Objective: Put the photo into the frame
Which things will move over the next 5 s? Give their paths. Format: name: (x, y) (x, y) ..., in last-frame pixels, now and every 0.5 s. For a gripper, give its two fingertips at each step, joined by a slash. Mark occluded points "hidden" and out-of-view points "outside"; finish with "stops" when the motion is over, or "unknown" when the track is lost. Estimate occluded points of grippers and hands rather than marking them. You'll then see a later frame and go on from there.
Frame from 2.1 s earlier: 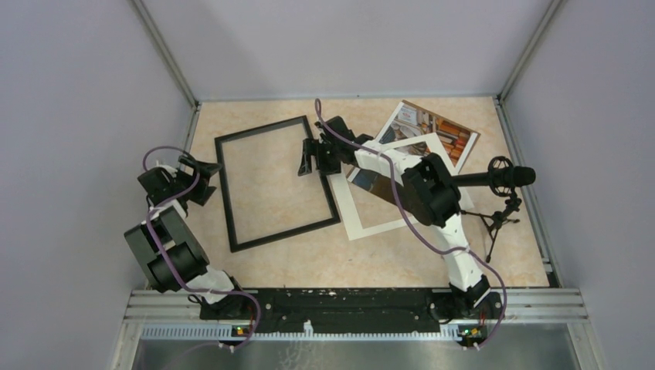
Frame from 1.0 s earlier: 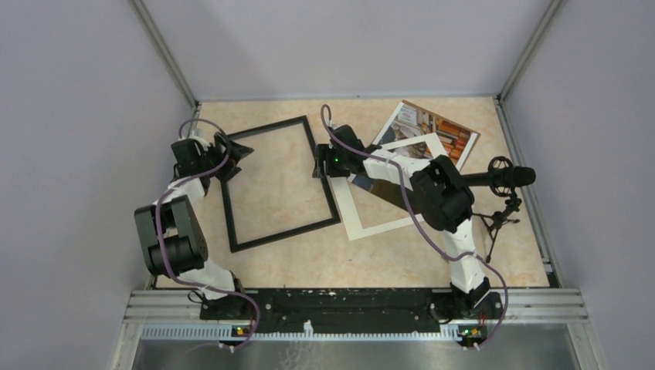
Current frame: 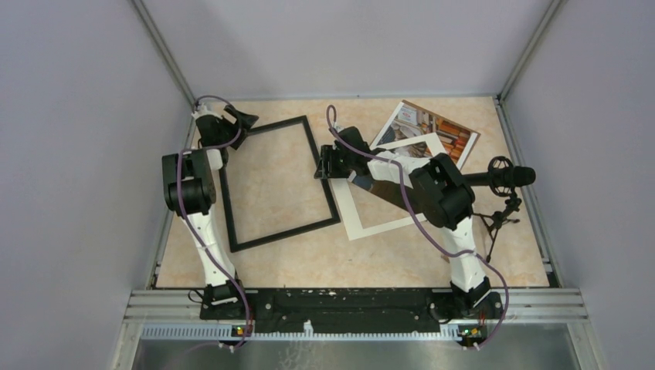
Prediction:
robot's left gripper: (246, 133)/(256, 117) (239, 132)/(251, 117) (237, 134)/(248, 118) (237, 125)/(249, 110) (238, 128)/(254, 113) (239, 130)/(256, 116) (242, 130)/(259, 117) (241, 134)/(258, 121) (239, 138)/(256, 124) (237, 141)/(255, 127) (236, 145)/(253, 130)

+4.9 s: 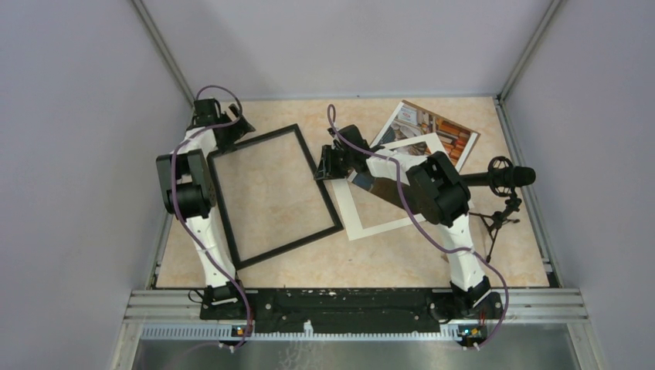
robot's left gripper: (236, 145)/(253, 130) (237, 155)/(253, 138) (234, 144)/(253, 128) (243, 191)/(268, 180) (245, 197)/(269, 185) (257, 197)/(281, 187) (256, 196)/(280, 188) (256, 195)/(280, 187) (275, 192)/(295, 187) (325, 180)/(341, 171) (355, 197)/(374, 192)
robot's right gripper: (315, 178)/(321, 178) (315, 177)/(320, 178) (312, 176)/(321, 176) (315, 176)/(331, 174) (333, 215)/(348, 212) (333, 220)/(342, 217) (334, 215)/(341, 213) (329, 211)/(329, 211) (328, 199)/(352, 199) (371, 197)/(394, 204) (399, 213)/(419, 228)

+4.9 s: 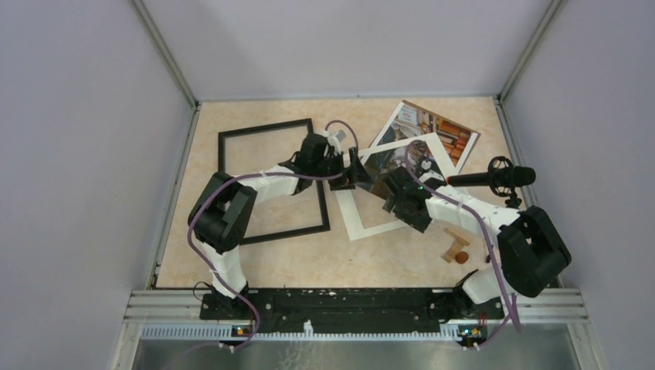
white mat border: (395, 184) (395, 184) (393, 177) (392, 170) (391, 168) (392, 174) (394, 174) (394, 170) stops
robot's left gripper: (354, 185)/(372, 179) (347, 205)/(366, 197) (347, 205)/(366, 198) (347, 204)/(365, 198) (347, 204)/(365, 198) (346, 205)/(365, 198) (346, 205)/(365, 198) (341, 200)/(361, 198) (359, 191)/(379, 215) (356, 191)/(366, 205) (354, 187)/(354, 187)
robot's right gripper: (393, 210)/(415, 223) (404, 210)/(419, 229) (397, 194)/(409, 213) (388, 183)/(399, 199) (385, 173)/(392, 192) (383, 180)/(386, 200) (385, 180)/(386, 201) (392, 191)/(392, 192) (387, 182)/(387, 182) (387, 181)/(387, 181) (383, 172)/(389, 182)

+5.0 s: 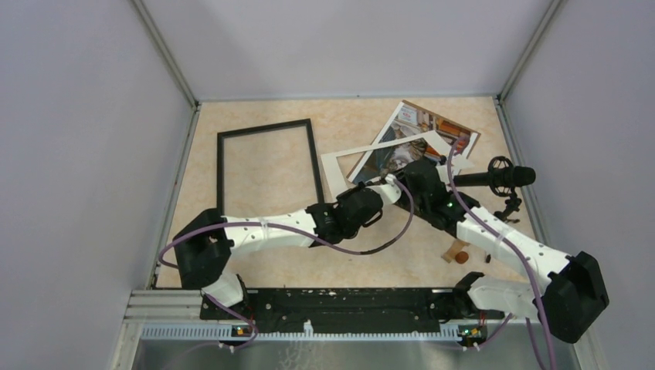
white mat border: (395, 172) (354, 110) (314, 112) (276, 155) (266, 170) (262, 171) (264, 173) (267, 170) (268, 169) (272, 172) (272, 175)
robot's left gripper: (354, 188)/(354, 188) (321, 133)/(321, 133) (256, 158)/(256, 158) (236, 190)/(236, 190) (231, 208)/(231, 208) (228, 198)/(228, 198) (237, 198)/(237, 198) (235, 193)/(235, 193) (237, 193)/(237, 193) stops
robot's right gripper: (384, 174)/(388, 181) (389, 93)/(409, 110) (373, 93)/(396, 104) (362, 119)/(383, 129) (364, 119)/(384, 128) (367, 119)/(386, 128) stops

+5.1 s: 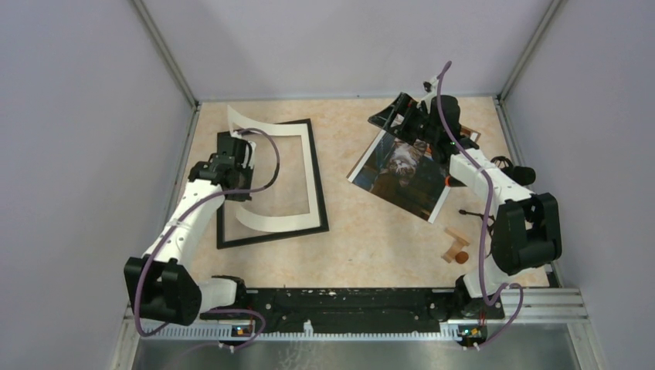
robot's left gripper: (241, 198)/(241, 198) (239, 204)/(239, 204) (242, 209)/(244, 209) (205, 186)/(237, 181) (221, 177)/(252, 168) (229, 147)/(251, 133) (224, 145)/(239, 127) (228, 139)/(241, 122) (231, 129)/(242, 112) (233, 133)/(241, 115) (233, 126)/(240, 107)

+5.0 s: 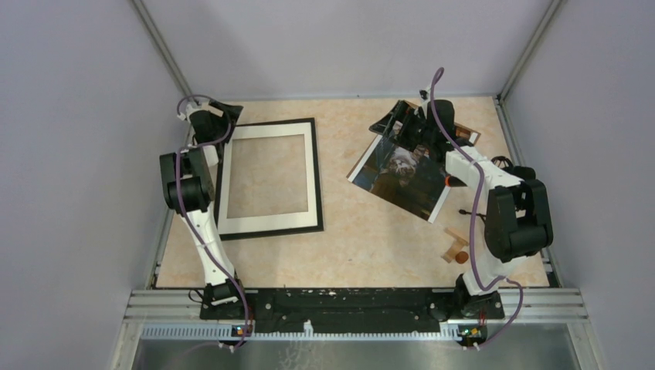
robot's left gripper: (233, 126)/(240, 108) (232, 132)/(238, 112) (230, 130)/(241, 112) (223, 132)/(234, 114) (233, 115)/(250, 99) (329, 170)/(348, 167) (343, 174)/(363, 174) (345, 167)/(366, 169) (348, 177)/(366, 179) (354, 178)/(368, 178) (362, 173)/(370, 170)
robot's right gripper: (372, 127)/(389, 138) (371, 128)/(388, 139) (371, 128)/(388, 139) (371, 128)/(388, 139) (370, 130)/(388, 140) (384, 170)/(411, 173) (405, 205)/(433, 208) (403, 203)/(430, 208) stops

